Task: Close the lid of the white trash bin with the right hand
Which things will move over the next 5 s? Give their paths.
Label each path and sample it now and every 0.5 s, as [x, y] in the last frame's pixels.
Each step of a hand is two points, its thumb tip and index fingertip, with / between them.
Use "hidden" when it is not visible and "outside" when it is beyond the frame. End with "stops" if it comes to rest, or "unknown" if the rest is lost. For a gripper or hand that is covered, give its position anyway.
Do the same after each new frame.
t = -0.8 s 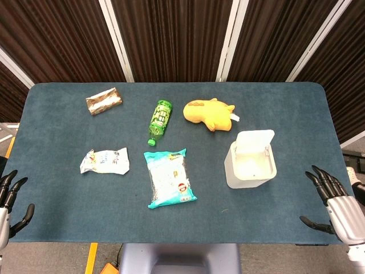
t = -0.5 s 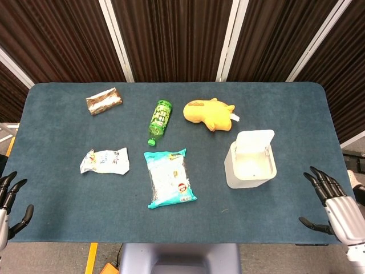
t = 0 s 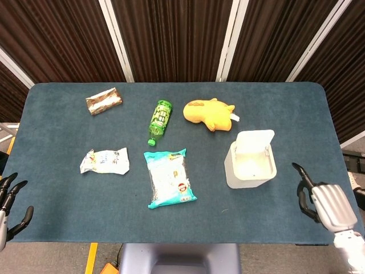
right hand: [301, 190]/[293, 163] [277, 164]/[269, 138] [257, 151]/[249, 125] [251, 148]/[244, 122] [253, 155]/[246, 129] [254, 170]/[243, 147] [257, 184]/[245, 162] [261, 190]/[248, 168] [263, 190]/[250, 167] [268, 187]/[255, 164] [298, 199]/[301, 163]

